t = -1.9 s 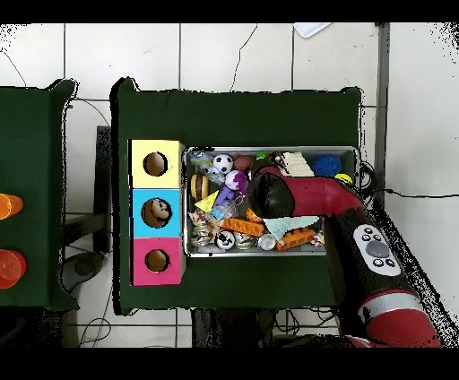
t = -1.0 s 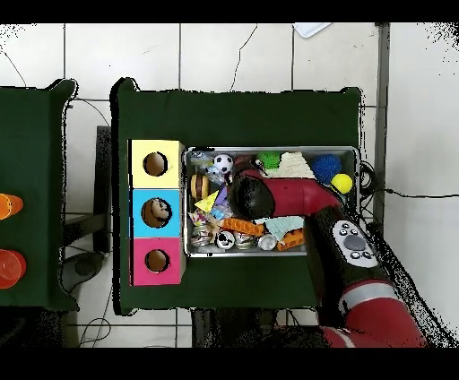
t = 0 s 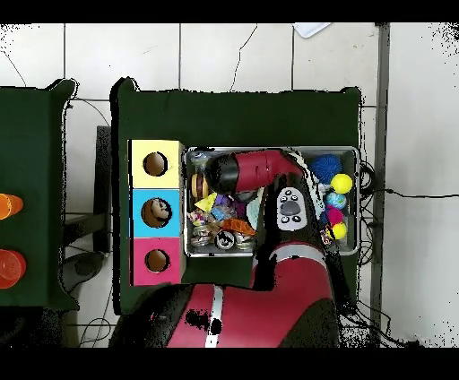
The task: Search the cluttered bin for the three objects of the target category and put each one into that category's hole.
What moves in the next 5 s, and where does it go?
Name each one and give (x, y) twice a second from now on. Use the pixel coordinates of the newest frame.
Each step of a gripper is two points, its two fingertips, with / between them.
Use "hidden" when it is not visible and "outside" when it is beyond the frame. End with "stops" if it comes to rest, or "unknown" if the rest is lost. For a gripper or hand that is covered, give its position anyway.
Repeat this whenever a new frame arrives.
robot gripper: (222, 189)/(231, 174) (221, 189)/(230, 175) (229, 191)/(235, 180) (229, 190)/(234, 182) (224, 184)/(229, 176) (222, 179)/(227, 172) (212, 188)/(217, 181) (182, 210)/(186, 203) (166, 223)/(170, 216) (158, 229)/(162, 222) (156, 240)/(160, 232)

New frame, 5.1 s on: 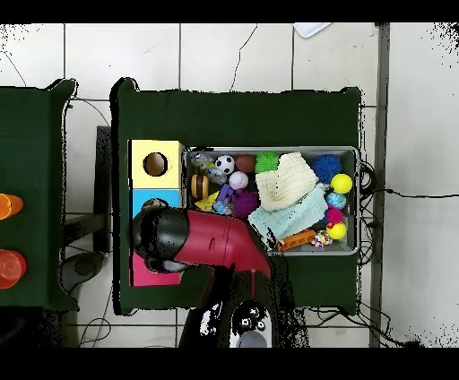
robot gripper: (156, 242)/(160, 234) (157, 252)/(162, 245) (153, 262)/(157, 255) (149, 263)/(153, 256) (152, 264)/(156, 257) (152, 266)/(157, 257) (150, 268)/(157, 255) (147, 269)/(155, 255) (148, 270)/(155, 256) (157, 268)/(164, 254) (199, 243)/(205, 229)

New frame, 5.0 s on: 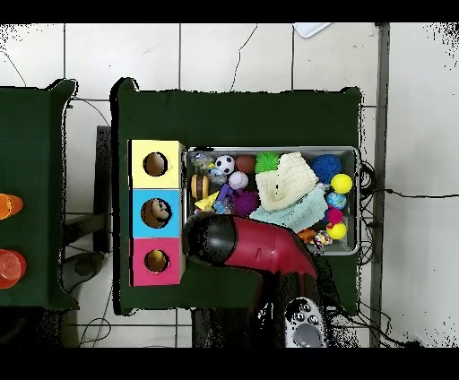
cream cloth: (285, 181) (285, 181) (285, 181) (285, 181) (285, 181) (285, 181) (283, 183) (275, 189) (259, 195) (251, 199) (251, 200)
light blue cloth: (289, 215) (289, 215) (289, 215) (289, 215) (289, 215) (289, 215) (288, 216) (282, 218) (272, 221) (267, 224) (267, 225)
purple spiky ball: (245, 204) (245, 204) (245, 204) (245, 204) (245, 204) (245, 204) (245, 204) (240, 205) (226, 210) (219, 213) (219, 213)
robot gripper: (199, 243)/(205, 229) (245, 208)/(250, 192) (271, 190)/(276, 174) (289, 181)/(295, 165) (298, 187)/(302, 171) (297, 193)/(301, 177) (294, 198)/(297, 182) (282, 201)/(284, 186) (260, 204)/(263, 188) (249, 209)/(252, 193) (249, 211)/(251, 195)

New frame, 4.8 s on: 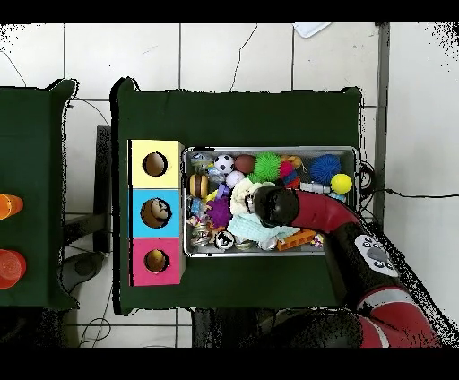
cream cloth: (251, 200) (251, 201) (250, 204) (249, 206) (251, 209) (251, 211) stops
light blue cloth: (267, 224) (267, 225) (268, 227) (270, 229) (273, 232) (275, 233) stops
robot gripper: (249, 210)/(252, 194) (248, 213)/(251, 197) (250, 221)/(248, 205) (250, 224)/(246, 209) (253, 227)/(249, 212) (260, 232)/(254, 213) (268, 231)/(260, 210) (280, 212)/(272, 195) (297, 201)/(291, 185) (322, 201)/(318, 185) (335, 213)/(332, 197)

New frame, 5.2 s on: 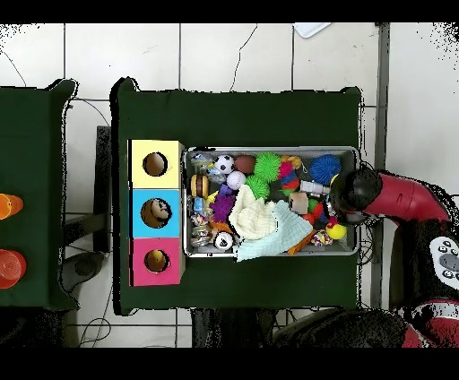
cream cloth: (252, 214) (252, 214) (250, 214) (242, 210) (233, 206) (226, 208) (226, 204) (228, 193) (230, 189) (231, 191) (232, 192)
light blue cloth: (276, 233) (275, 233) (268, 233) (252, 234) (235, 231) (224, 230) (221, 225) (228, 216) (232, 214) (238, 218) (240, 219)
purple spiky ball: (224, 208) (224, 208) (224, 207) (223, 202) (221, 197) (220, 195) (220, 195) hidden hidden (218, 194) (218, 194)
robot gripper: (331, 217)/(328, 201) (317, 227)/(314, 212) (302, 234)/(299, 218) (277, 235)/(274, 219) (257, 234)/(254, 218) (243, 233)/(240, 217) (235, 225)/(234, 209) (242, 207)/(243, 192) (249, 200)/(250, 184) (265, 196)/(266, 181) (287, 190)/(289, 174)

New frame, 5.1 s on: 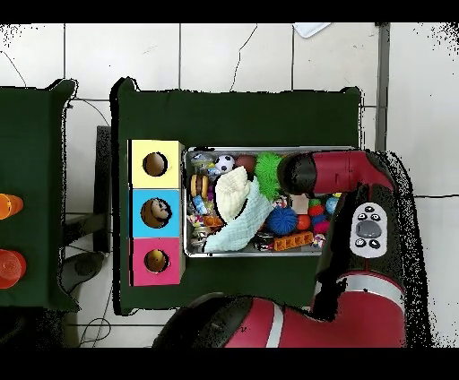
robot gripper: (294, 188)/(296, 172) (308, 174)/(311, 158) (306, 171)/(309, 155) (290, 168)/(293, 153) (276, 171)/(279, 157) (264, 179)/(266, 163) (268, 178)/(270, 163) (280, 181)/(280, 166) (280, 184)/(280, 168) (281, 188)/(281, 172) (285, 189)/(285, 174)

